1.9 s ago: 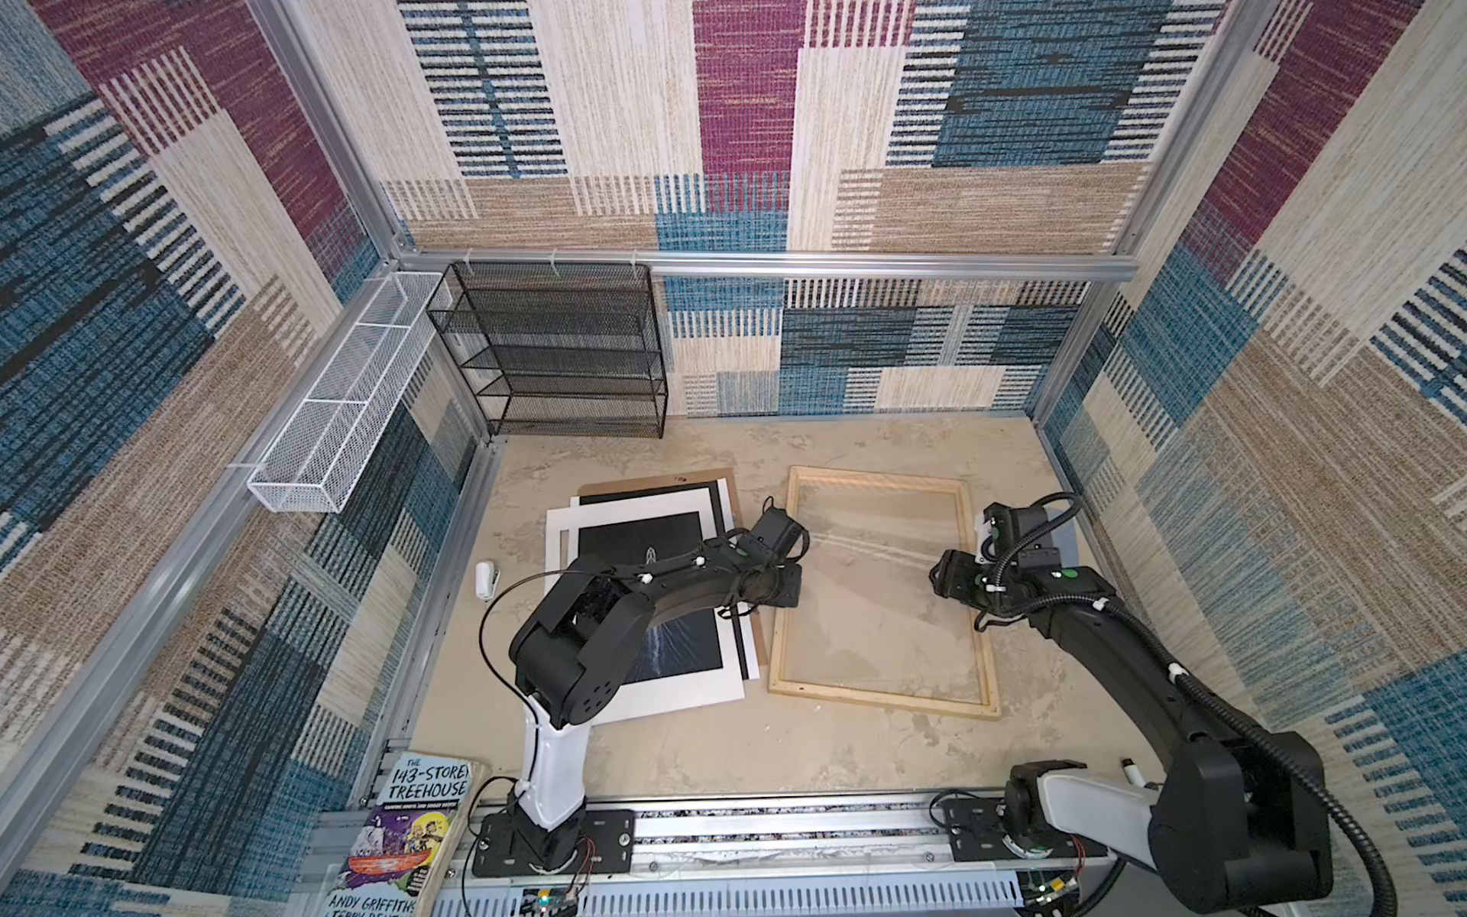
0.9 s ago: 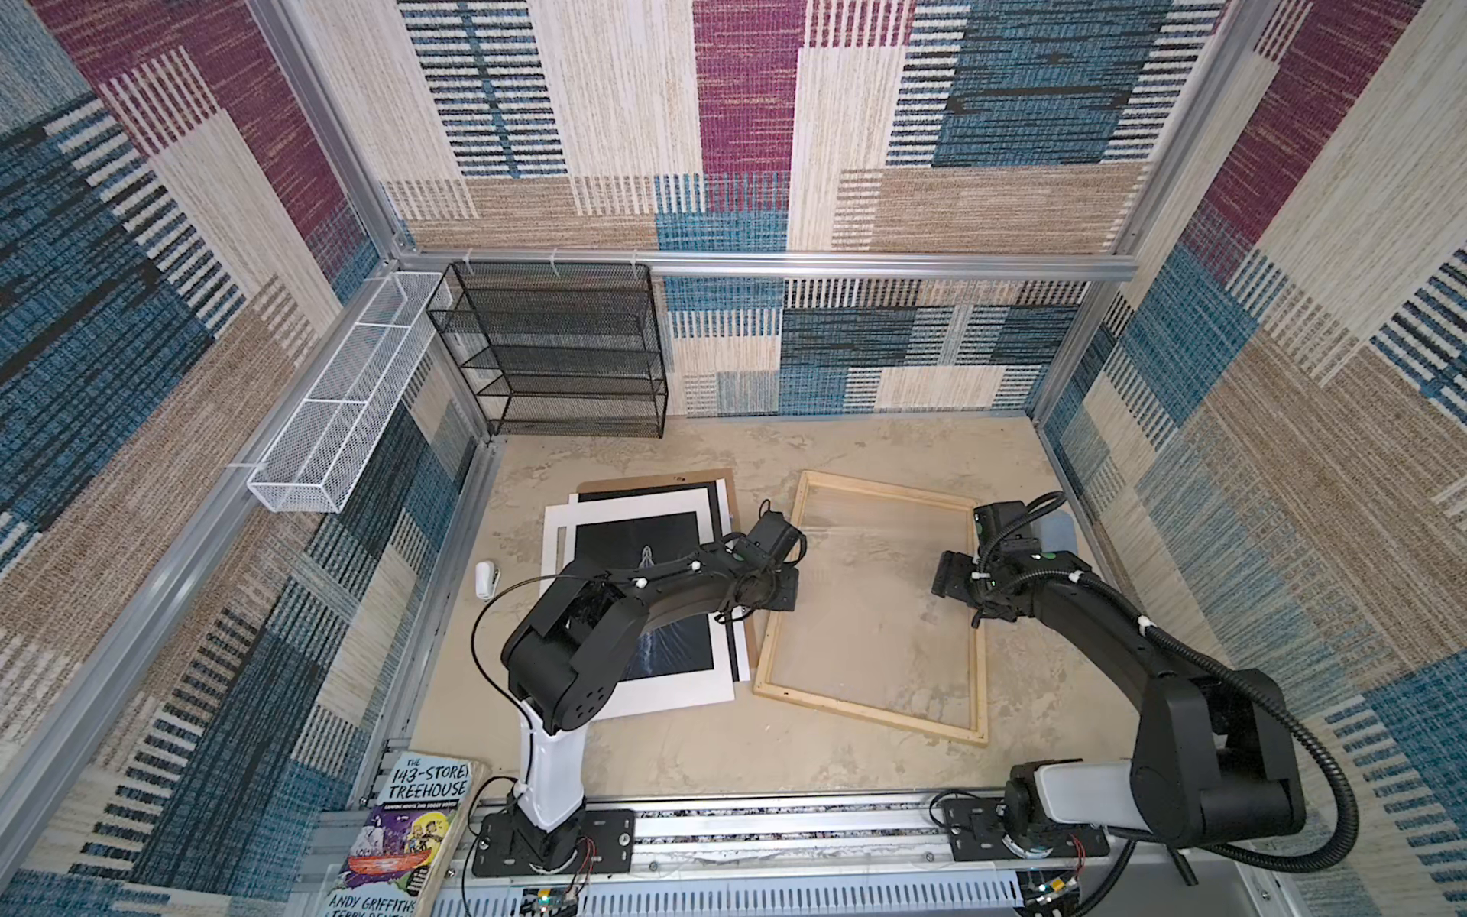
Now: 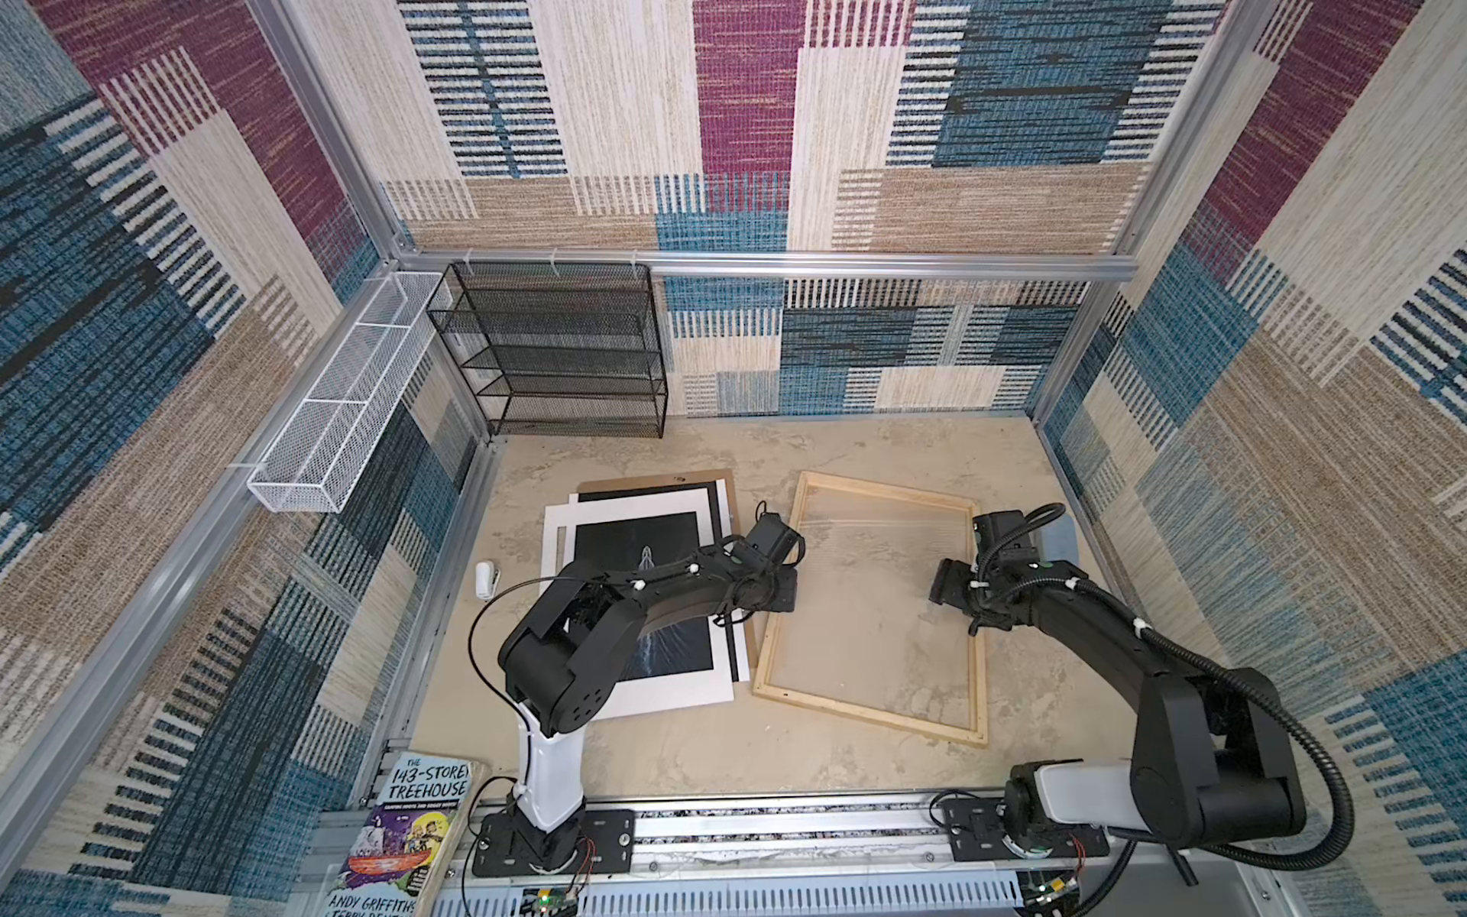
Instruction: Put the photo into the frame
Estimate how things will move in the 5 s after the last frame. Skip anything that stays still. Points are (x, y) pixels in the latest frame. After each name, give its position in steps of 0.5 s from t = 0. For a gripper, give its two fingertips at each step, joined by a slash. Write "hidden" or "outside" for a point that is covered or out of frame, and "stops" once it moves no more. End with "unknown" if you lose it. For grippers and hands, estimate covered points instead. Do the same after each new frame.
robot's right gripper: (936, 588)/(979, 606) (930, 598)/(969, 617) (917, 623)/(957, 645) (911, 620)/(951, 643) (918, 580)/(961, 600) (934, 520)/(978, 536) (922, 496)/(962, 509) (917, 502)/(956, 514) (854, 491)/(890, 496) (800, 489)/(835, 490) (797, 492)/(833, 493)

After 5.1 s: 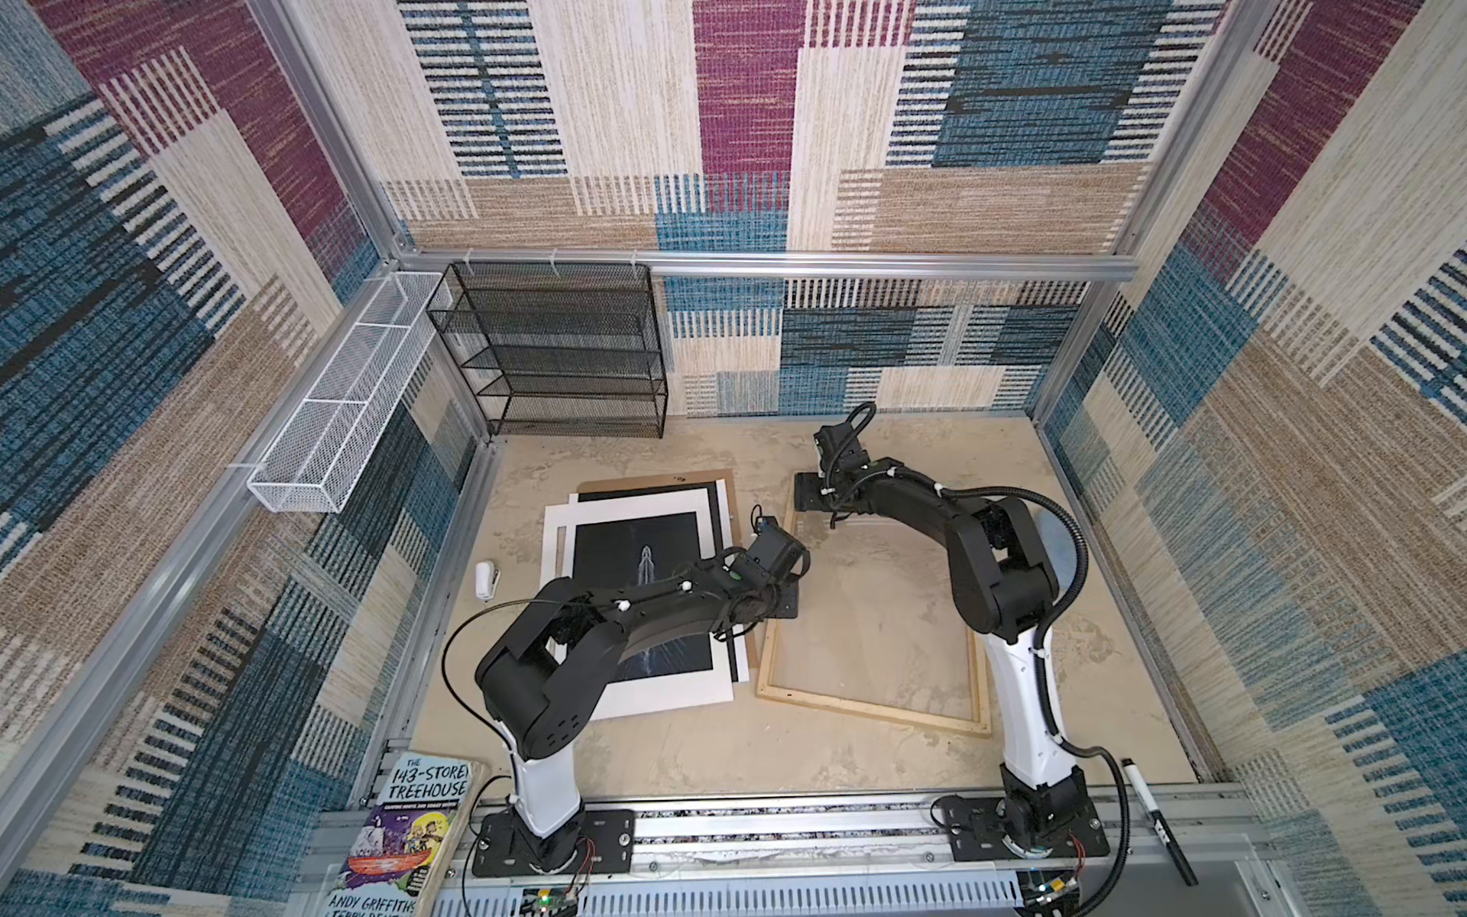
robot's left gripper: (777, 594)/(784, 594) (758, 581)/(764, 581) (735, 577)/(741, 577) (735, 580)/(742, 580) (737, 584)/(743, 583) (748, 586)/(757, 586) (776, 590)/(786, 591) (778, 598)/(789, 599) stops
robot's right gripper: (797, 494)/(832, 495) (809, 551)/(840, 551) (795, 656)/(823, 653) (772, 670)/(799, 668) (770, 672)/(797, 670) (811, 609)/(842, 610) (919, 587)/(958, 604) (952, 606)/(988, 630) (950, 607)/(983, 628) (947, 603)/(979, 624) (947, 595)/(978, 615)

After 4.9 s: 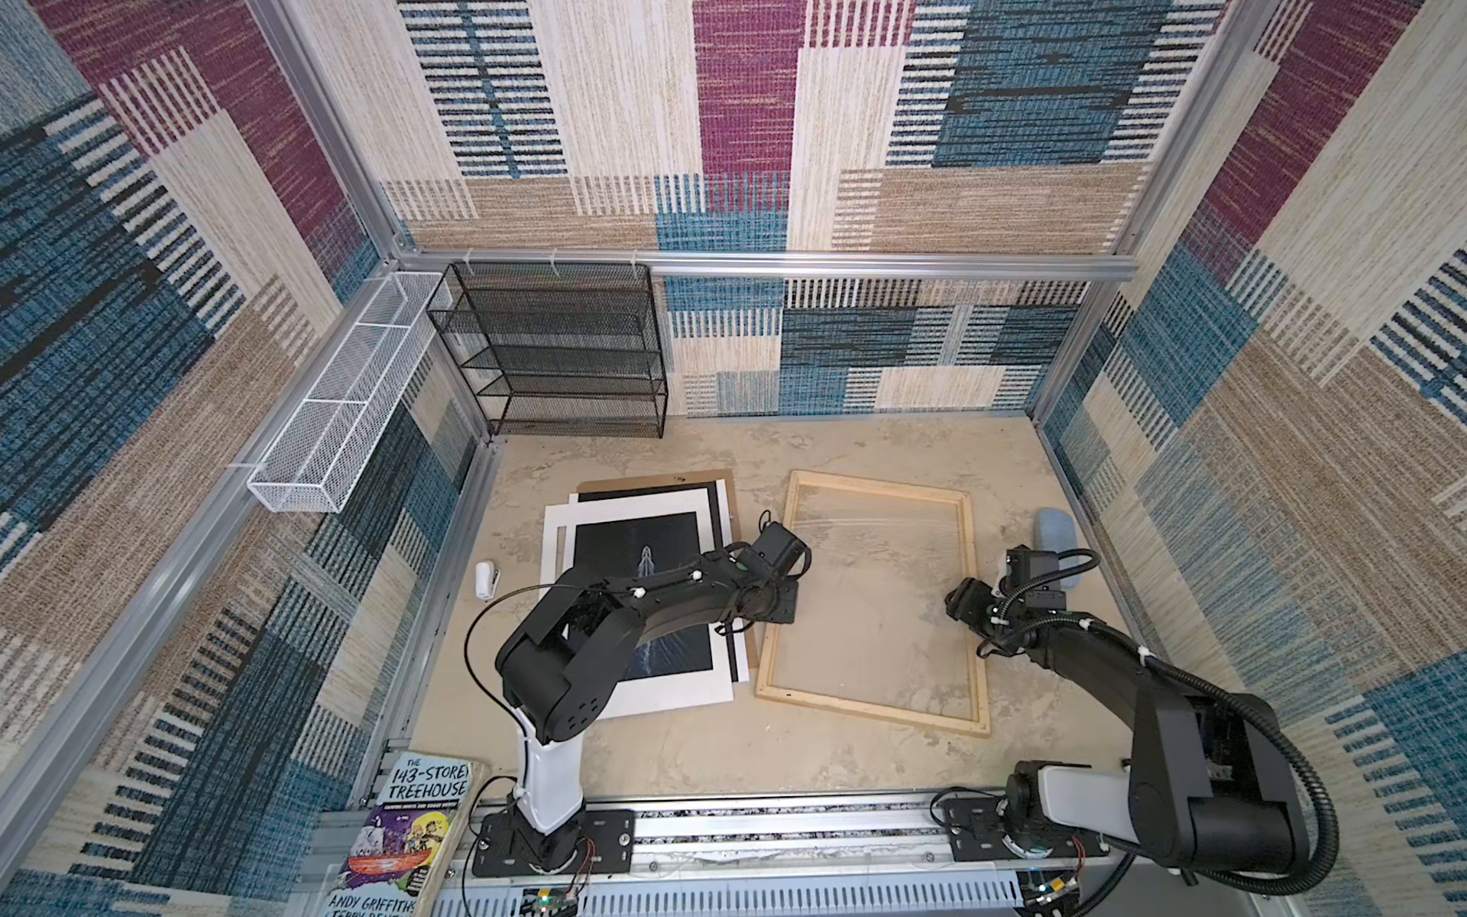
wooden picture frame: (878, 596) (873, 585) (868, 557) (864, 539) stops
robot's left gripper: (771, 602)/(784, 604) (774, 602)/(786, 603) (780, 583)/(792, 584) (774, 563)/(789, 564) (761, 543)/(783, 545) (666, 600)/(691, 599) (654, 663)/(677, 657) (652, 674)/(674, 668) (639, 685)/(660, 680) stops
robot's right gripper: (947, 599)/(978, 619) (942, 575)/(972, 593) (938, 539)/(966, 554) (927, 516)/(954, 530) (933, 500)/(964, 516) (845, 525)/(872, 532) (767, 645)/(790, 648) (714, 691)/(739, 698) stops

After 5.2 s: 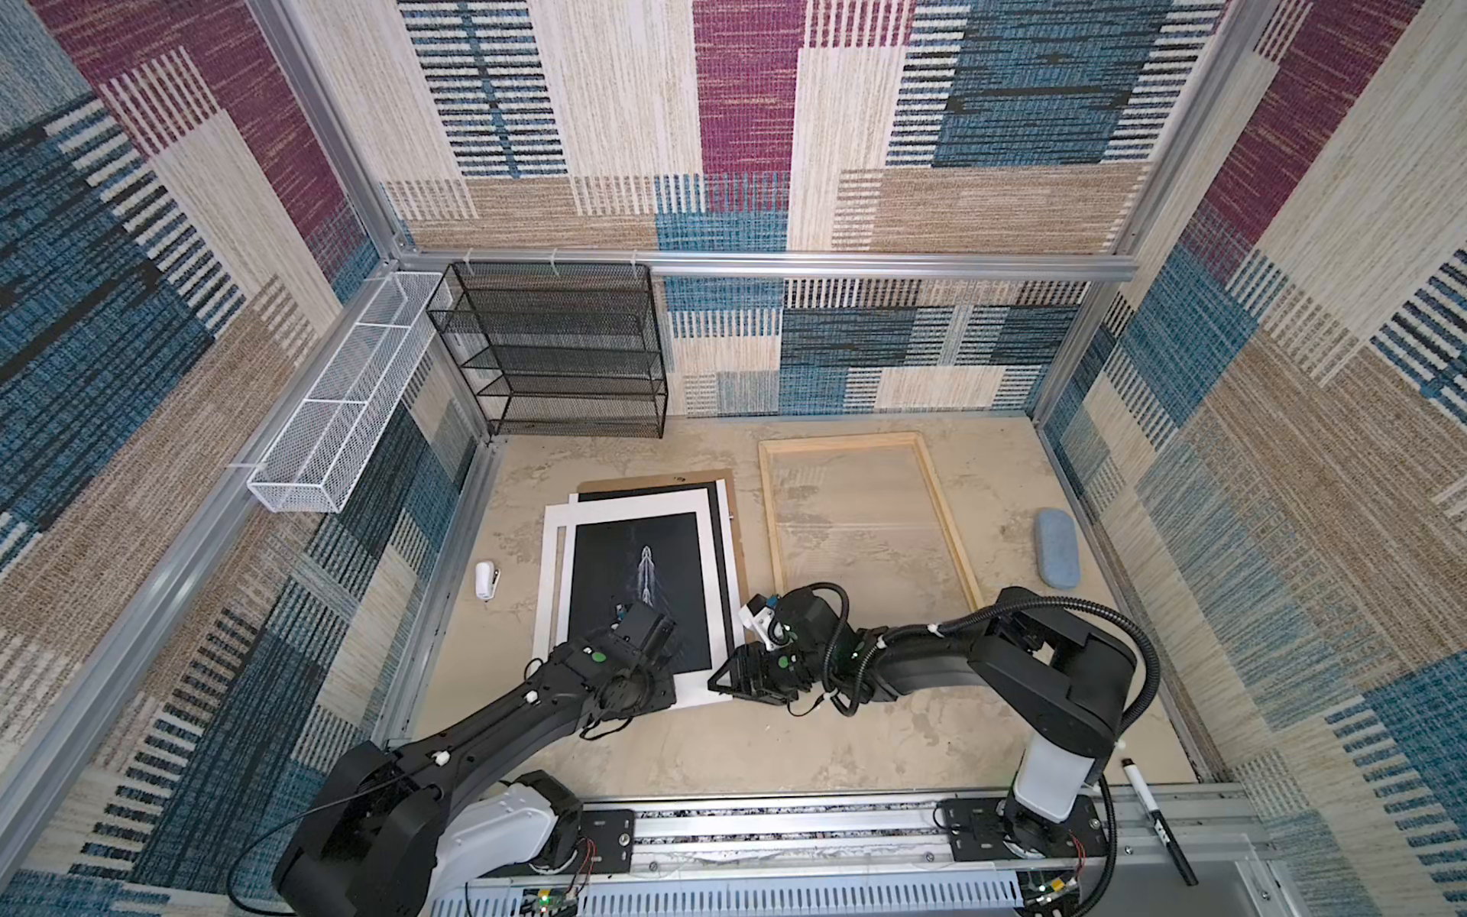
white mat board: (628, 605) (624, 603) (620, 602) (622, 599) (629, 596) (644, 577) (680, 567) (697, 566) stops
robot's left gripper: (646, 695)/(664, 690) (648, 695)/(666, 691) (651, 696)/(668, 691) (657, 677)/(675, 672) (671, 631)/(696, 626) (648, 621)/(676, 615) (650, 613)/(679, 607) (720, 579)/(743, 575) (754, 563)/(777, 559) (763, 549)/(785, 544) (773, 542)/(785, 540)
robot's right gripper: (710, 686)/(730, 693) (705, 680)/(723, 685) (712, 685)/(718, 687) (715, 681)/(716, 681) (726, 672)/(726, 672) (731, 651)/(731, 651) (781, 622)/(782, 622) (800, 649)/(800, 649) (791, 631)/(792, 631) stops

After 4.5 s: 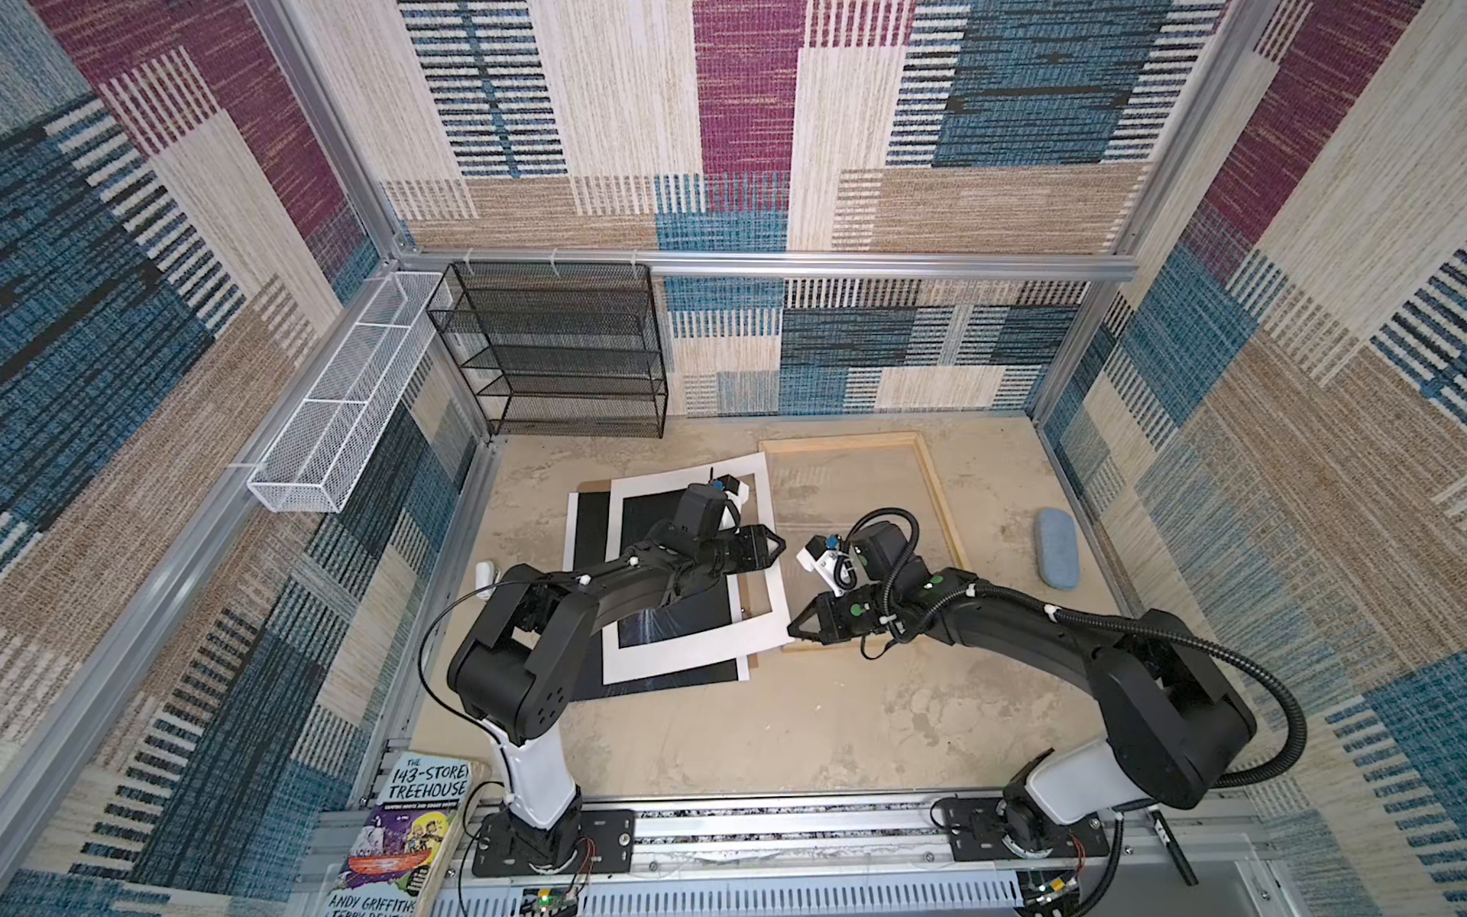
white mat board: (692, 566) (695, 559) (698, 554) (701, 554) (703, 553) (704, 552) (704, 548) (713, 564) (733, 577) (755, 581) (766, 582)
robot's left gripper: (763, 549)/(785, 544) (773, 542)/(785, 540) (776, 541)/(786, 539) (776, 542)/(786, 541) (778, 542)/(787, 541) (778, 542)/(787, 541) (772, 544)/(789, 541) (693, 545)/(714, 537) (649, 584)/(676, 576) (649, 606)/(676, 599) (666, 608)/(691, 600)
robot's right gripper: (789, 632)/(790, 632) (790, 633)/(790, 633) (788, 628)/(796, 627) (801, 536)/(821, 538) (776, 512)/(791, 517) (771, 512)/(777, 515) (772, 515)/(772, 515) (780, 526)/(781, 526) (801, 549)/(802, 549) (841, 557)/(842, 557) (846, 558)/(847, 558)

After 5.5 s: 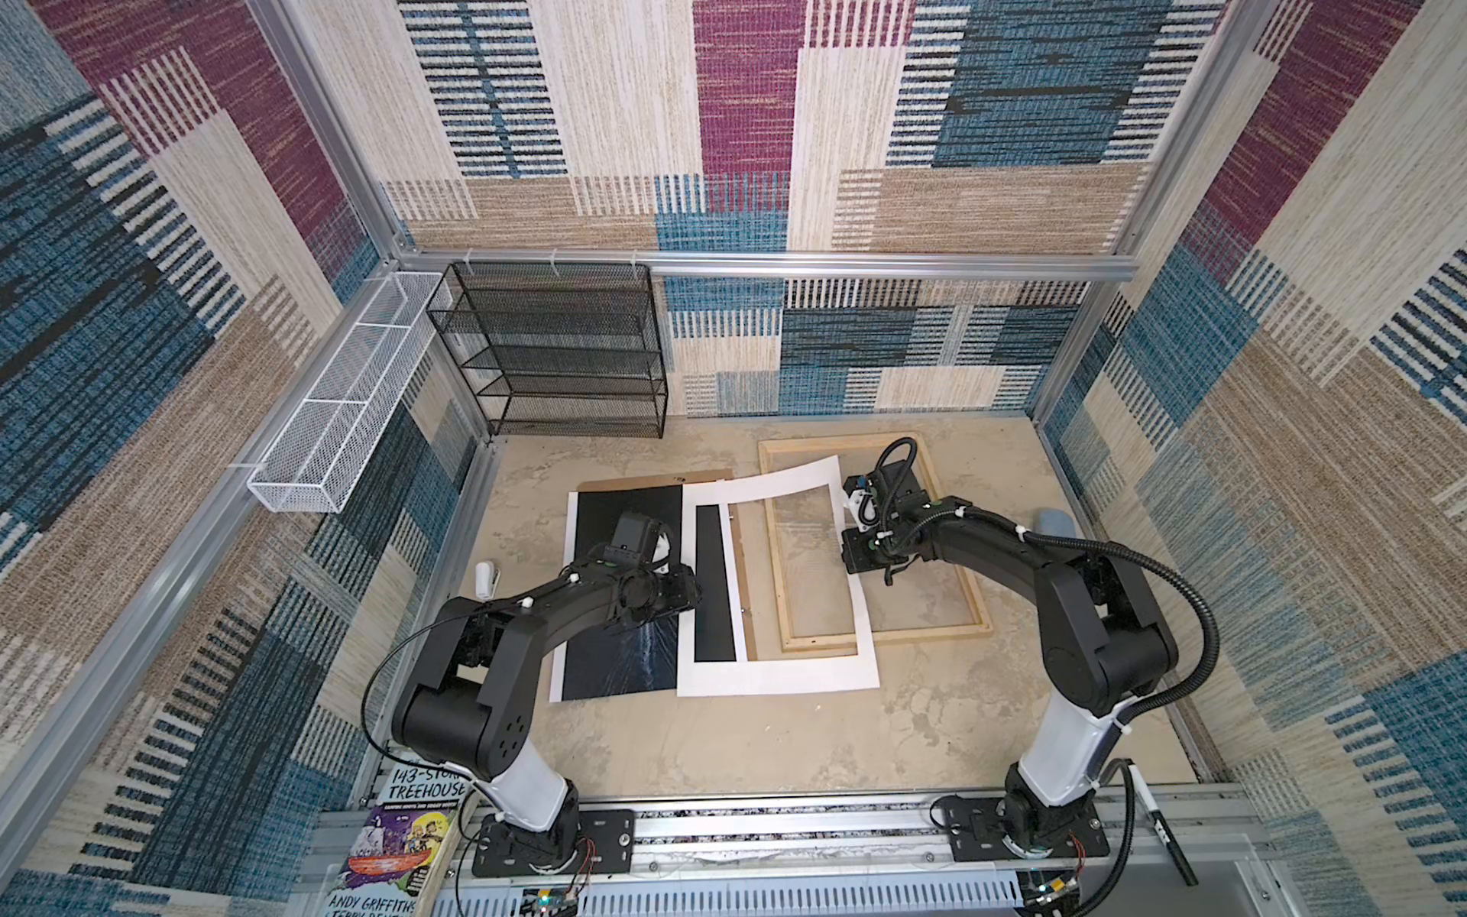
white mat board: (768, 582) (770, 581) (767, 578) (763, 580) (760, 584) (757, 589) (759, 582) (781, 548) (809, 511) (837, 511) (865, 511)
robot's left gripper: (681, 602)/(704, 594) (689, 587)/(710, 579) (695, 577)/(714, 569) (696, 581)/(711, 574) (683, 586)/(696, 580) (678, 595)/(692, 589) (683, 586)/(684, 585) (695, 566)/(696, 566) (727, 549)/(727, 549) (768, 536)/(768, 536) (783, 535)/(784, 535)
robot's right gripper: (844, 558)/(845, 558) (841, 561)/(841, 561) (835, 560)/(836, 559) (823, 558)/(824, 558) (827, 560)/(827, 560) (824, 566)/(824, 566) (824, 555)/(824, 555) (837, 522)/(837, 522) (875, 491)/(876, 491) (924, 478)/(925, 478) (939, 479)/(940, 479)

